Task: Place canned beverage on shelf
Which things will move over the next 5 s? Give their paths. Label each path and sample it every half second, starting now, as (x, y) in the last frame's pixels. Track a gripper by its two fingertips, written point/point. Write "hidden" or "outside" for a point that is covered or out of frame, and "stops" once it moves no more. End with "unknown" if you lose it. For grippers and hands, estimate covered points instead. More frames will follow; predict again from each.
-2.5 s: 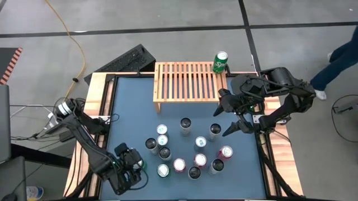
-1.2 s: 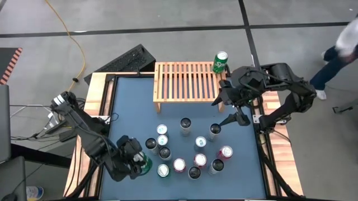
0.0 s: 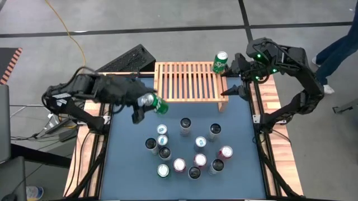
green soda can: (156, 103) (163, 84) (167, 81) (161, 82) (164, 82) (167, 82) stops
robot's left gripper: (154, 92)/(157, 105) (162, 73)/(163, 85) (169, 71)/(169, 82) (164, 73)/(164, 83) (167, 73)/(166, 85) (170, 72)/(169, 84) (170, 70)/(170, 84) (162, 58)/(163, 73) (153, 55)/(156, 71) stops
robot's right gripper: (222, 92)/(221, 77) (212, 85)/(212, 71) (200, 86)/(202, 73) (201, 80)/(203, 67) (203, 74)/(205, 62) (203, 74)/(205, 62) (201, 72)/(203, 60) (180, 72)/(180, 58) (167, 81)/(166, 68) (166, 82)/(166, 70) (168, 81)/(167, 70)

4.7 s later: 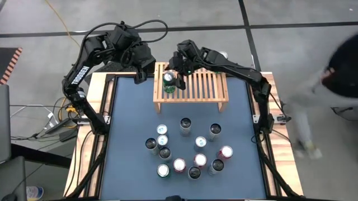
green soda can: (169, 82) (169, 81) (171, 81) (185, 77) (207, 72) (218, 71) (221, 72) (221, 73) stops
robot's right gripper: (166, 82)/(165, 70) (168, 81)/(168, 71) (171, 78)/(171, 72) (182, 72)/(183, 67) (208, 68)/(210, 62) (218, 69)/(220, 64) (221, 67)/(224, 62) (219, 69)/(222, 65) stops

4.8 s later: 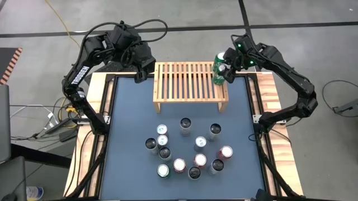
robot's left gripper: (152, 56)/(155, 71) (152, 56)/(155, 71) (152, 56)/(155, 71) (152, 56)/(155, 71) (152, 56)/(155, 71) (156, 75)/(153, 90) (163, 80)/(156, 98) (163, 124)/(163, 141) (165, 153)/(167, 171) (166, 167)/(170, 184) (165, 166)/(170, 182)
robot's right gripper: (219, 72)/(223, 65) (219, 72)/(222, 66) (219, 73)/(223, 64) (223, 65)/(229, 55) (231, 80)/(236, 71) (234, 95)/(238, 86) (234, 81)/(236, 68) (244, 92)/(244, 80) (249, 95)/(248, 83) (249, 99)/(248, 87) (249, 100)/(248, 88)

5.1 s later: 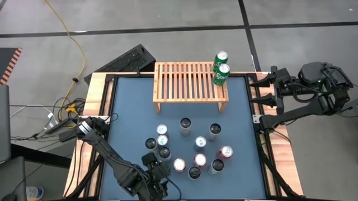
green soda can: hidden (163, 171) (163, 171) (163, 171) (164, 171) (164, 172) (165, 170) (169, 166) (181, 123) (187, 92) (181, 86)
robot's left gripper: (164, 165)/(169, 180) (162, 163)/(167, 178) (166, 161)/(170, 176) (164, 162)/(169, 176) (164, 164)/(169, 179) (165, 166)/(167, 177) (165, 169)/(168, 181) (170, 155)/(171, 168) (182, 113)/(181, 126) (188, 82)/(186, 94) (183, 77)/(180, 87)
robot's right gripper: (249, 100)/(248, 88) (249, 100)/(248, 88) (249, 100)/(248, 88) (250, 101)/(249, 89) (250, 101)/(249, 89) (250, 101)/(249, 89) (250, 101)/(249, 89) (250, 102)/(249, 89) (250, 102)/(249, 89) (248, 94)/(250, 83) (237, 92)/(241, 81)

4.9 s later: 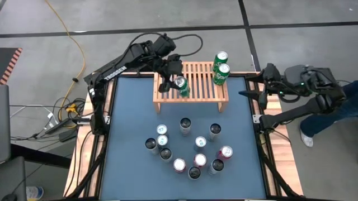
green soda can: (182, 87) (178, 85) (175, 85) (175, 87) (174, 83) (174, 82) (174, 81) stops
robot's left gripper: (183, 77)/(181, 88) (180, 76)/(177, 86) (177, 77)/(174, 86) (177, 78)/(174, 88) (176, 74)/(174, 86) (175, 71)/(173, 84) (173, 66)/(172, 79) (163, 64)/(163, 78) (160, 67)/(160, 81) stops
robot's right gripper: (239, 92)/(242, 81) (231, 89)/(235, 78) (226, 85)/(231, 75) (222, 86)/(228, 75) (222, 86)/(228, 75) (216, 83)/(222, 71) (201, 79)/(206, 65) (179, 78)/(181, 65) (171, 81)/(173, 68) (173, 78)/(175, 67) (173, 78)/(175, 70)

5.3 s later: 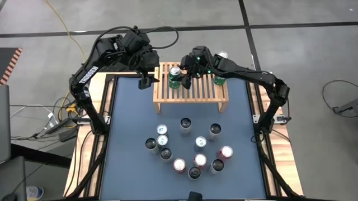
green soda can: (175, 78) (201, 78) (219, 86) (224, 89) (225, 88) stops
robot's left gripper: (160, 67)/(160, 81) (160, 66)/(160, 80) (161, 64)/(161, 79) (162, 64)/(161, 78) (164, 60)/(165, 75) stops
robot's right gripper: (174, 75)/(176, 69) (198, 72)/(201, 66) (218, 85)/(222, 79) (223, 88)/(227, 82) (224, 87)/(228, 80) (222, 86)/(225, 79) (222, 86)/(225, 79) (221, 86)/(224, 79) (222, 85)/(226, 78) (222, 86)/(225, 79) (222, 88)/(226, 79)

